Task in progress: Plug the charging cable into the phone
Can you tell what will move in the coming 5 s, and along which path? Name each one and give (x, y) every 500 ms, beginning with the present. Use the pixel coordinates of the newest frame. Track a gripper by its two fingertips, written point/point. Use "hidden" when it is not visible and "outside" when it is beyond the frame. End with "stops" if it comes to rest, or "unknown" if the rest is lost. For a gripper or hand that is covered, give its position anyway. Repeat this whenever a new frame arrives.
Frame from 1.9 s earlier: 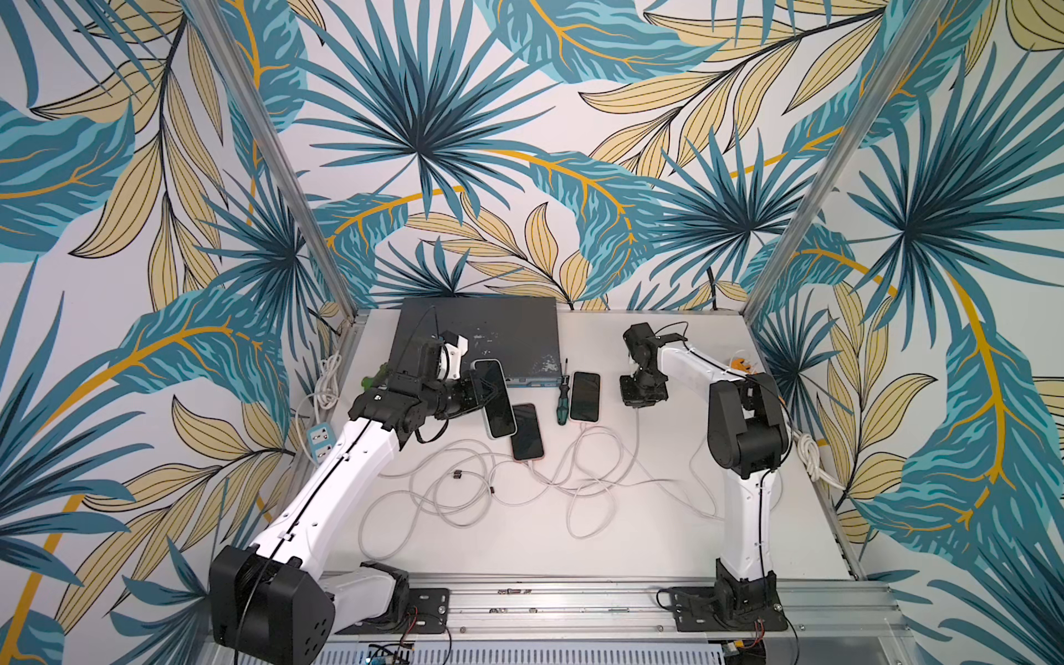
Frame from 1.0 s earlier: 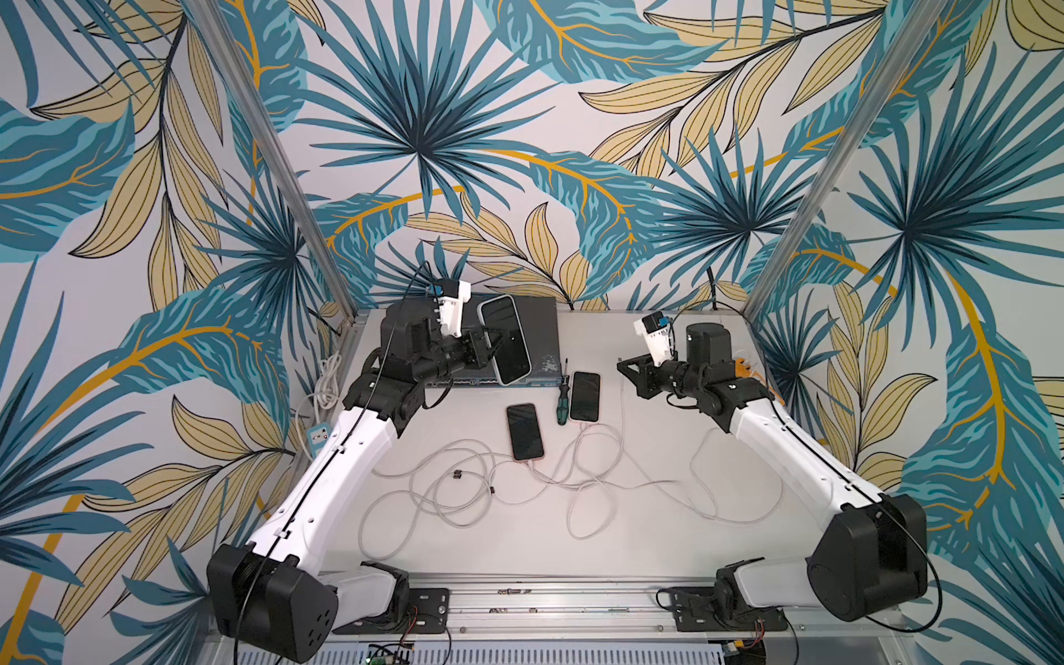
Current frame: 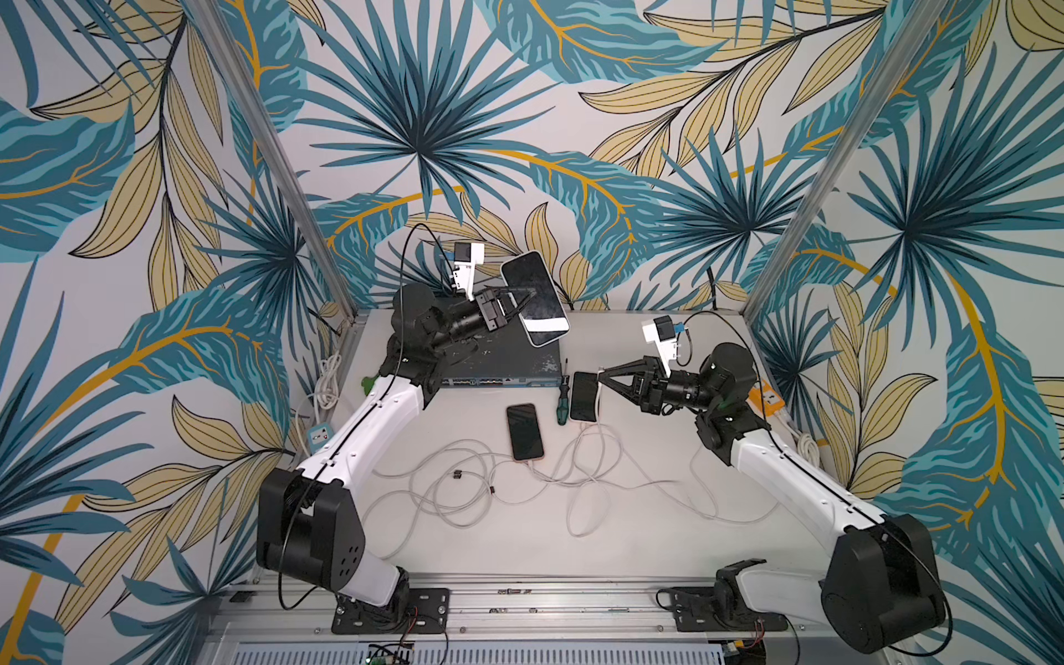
phone in a pale case: (535, 299) (554, 302) (568, 310) (571, 314) (573, 317) (574, 320) (574, 321) (574, 322) (574, 324) stops
left gripper: (530, 294)/(530, 301) (553, 294)/(551, 302) (569, 301)/(565, 308) (573, 306)/(568, 312) (574, 308)/(569, 315) (575, 310)/(570, 316) (575, 311)/(570, 318) (575, 312)/(570, 319) (575, 314)/(570, 321) (577, 321)/(572, 328) (577, 324)/(572, 331)
right gripper: (597, 374)/(598, 379) (587, 373)/(589, 378) (581, 371)/(583, 376) (580, 371)/(581, 376) (578, 373)/(580, 378) (578, 375)/(580, 380) (578, 376)/(580, 381) stops

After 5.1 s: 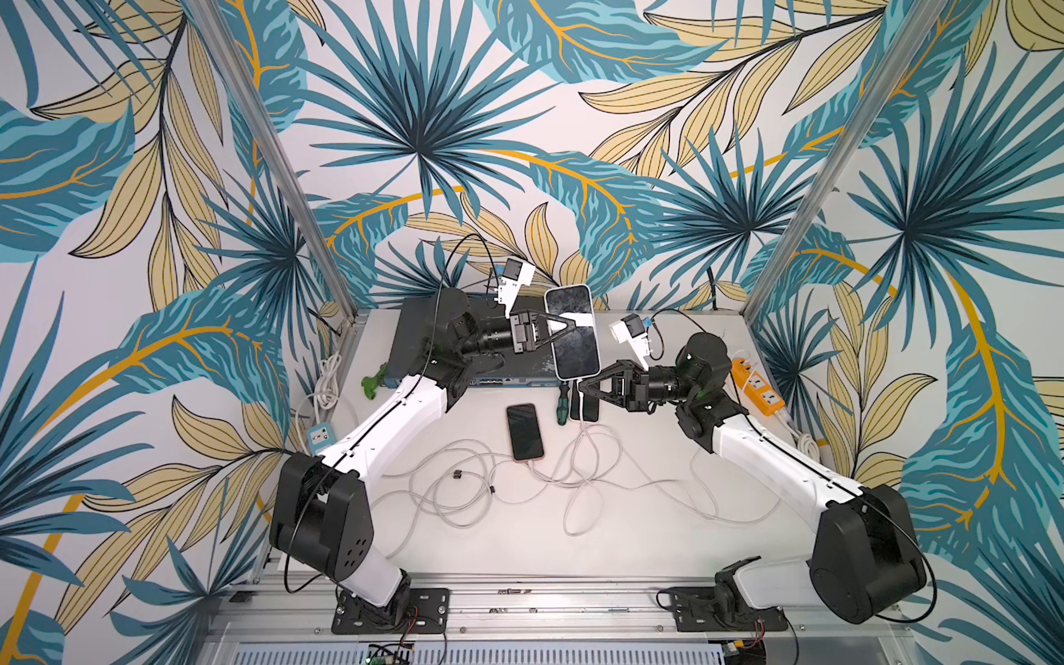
phone in a pale case: (572, 332) (573, 332) (574, 331) (580, 341) (576, 350) (559, 356) (541, 368) (538, 378) stops
left gripper: (577, 324)/(572, 331) (578, 324)/(573, 331) (578, 324)/(574, 331) (584, 332)/(579, 339) (580, 340)/(575, 347) (562, 348)/(557, 353) (545, 360)/(540, 366) (542, 369)/(537, 376) stops
right gripper: (577, 384)/(578, 389) (579, 382)/(580, 387) (580, 381)/(582, 386) (582, 372)/(584, 379) (594, 364)/(593, 373) (621, 356)/(613, 366) (635, 370)/(626, 377) (626, 381)/(616, 388) (618, 384)/(604, 386) stops

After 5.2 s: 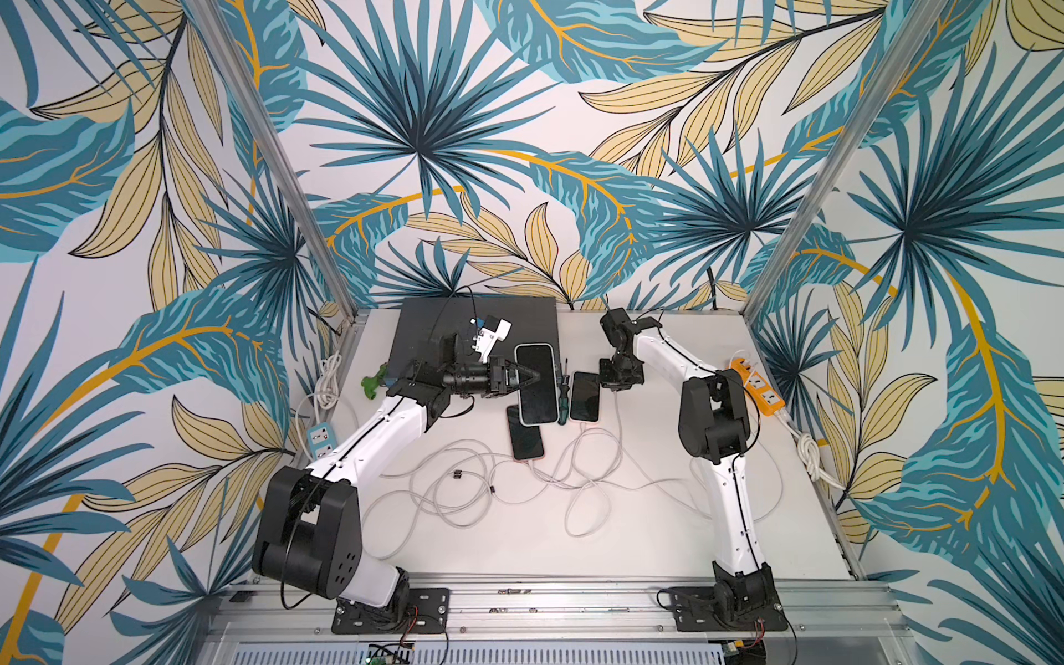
phone in a pale case: (535, 384) (535, 376) (535, 337) (537, 323) stops
left gripper: (540, 376)/(535, 382) (540, 367)/(535, 374) (537, 331)/(534, 337) (539, 313)/(535, 321) stops
right gripper: (612, 384)/(609, 386) (601, 372)/(602, 375) (588, 379)/(590, 384) (569, 389)/(570, 394) (555, 382)/(557, 387) stops

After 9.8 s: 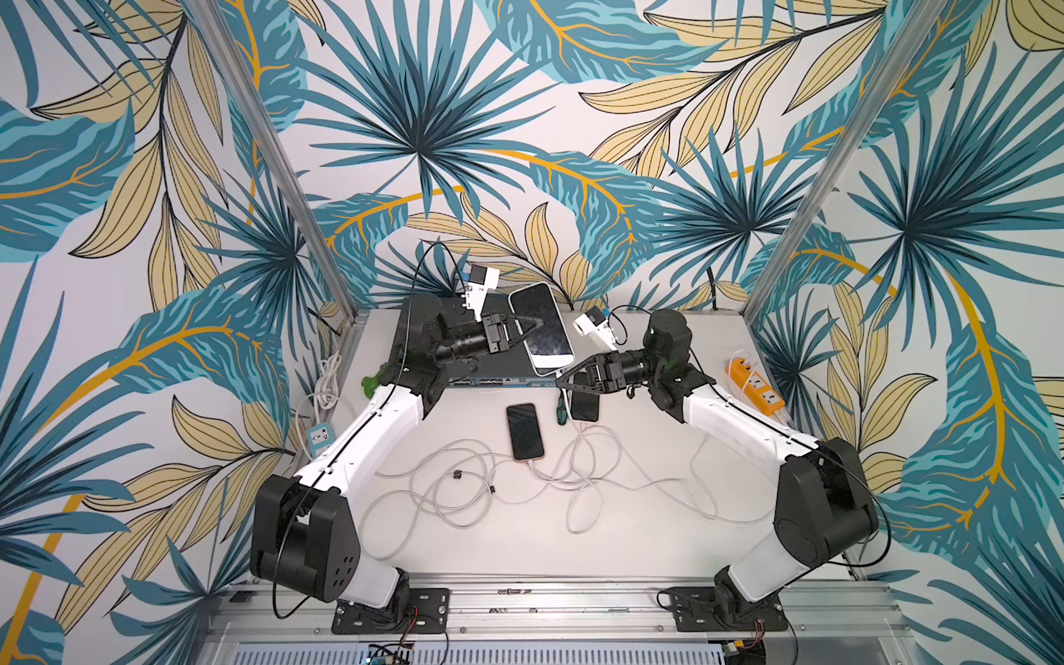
phone in a pale case: (540, 328) (542, 329) (545, 331) (549, 332) (550, 336) (552, 336) (552, 347) (540, 356) (520, 356) (519, 366) (519, 376)
left gripper: (542, 321)/(539, 328) (542, 323)/(539, 329) (545, 326)/(542, 332) (549, 328)/(545, 334) (554, 331)/(549, 337) (554, 331)/(549, 337) (552, 344)/(547, 349) (542, 351)/(537, 356) (520, 351)/(517, 356) (522, 361)/(517, 366) (520, 371)/(517, 376)
right gripper: (557, 379)/(559, 384) (562, 379)/(564, 384) (565, 381)/(567, 386) (567, 384)/(569, 389) (567, 387)/(569, 392) (567, 387)/(569, 392) (570, 399)/(572, 404) (578, 401)/(580, 406) (625, 391)/(628, 399) (634, 390)/(639, 413) (622, 373)/(625, 394)

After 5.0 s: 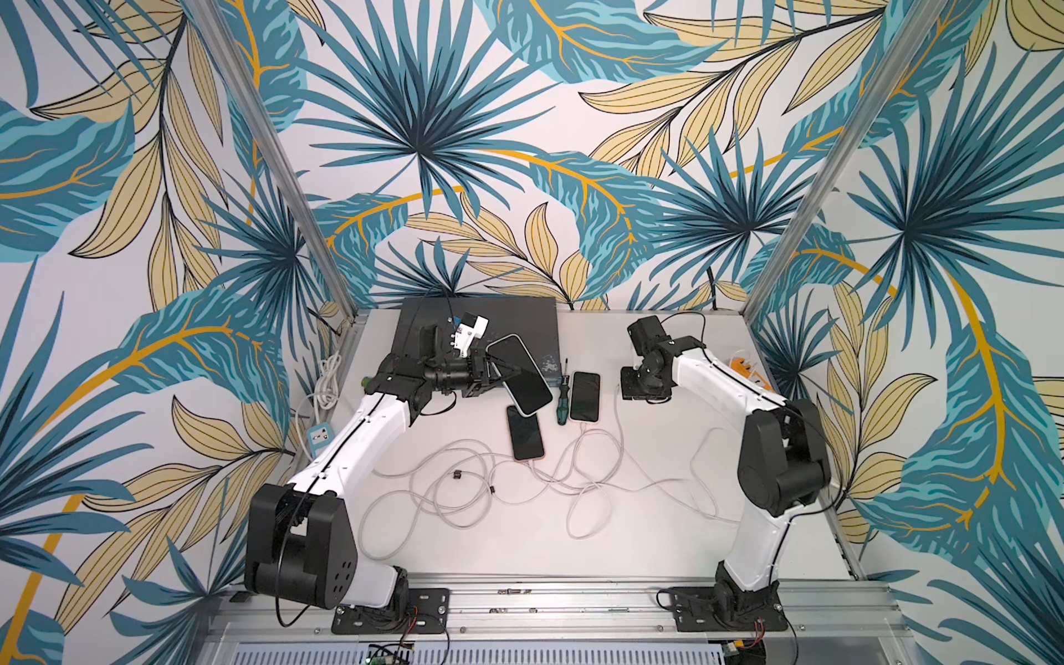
right gripper: (622, 374)/(625, 396) (630, 364)/(622, 377) (623, 377)/(614, 387) (621, 384)/(612, 389) (619, 389)/(613, 389) (614, 372)/(614, 377) (604, 346)/(606, 351) (590, 335)/(591, 340) (583, 331)/(585, 336) (578, 343)/(580, 348) (577, 354)/(578, 359)

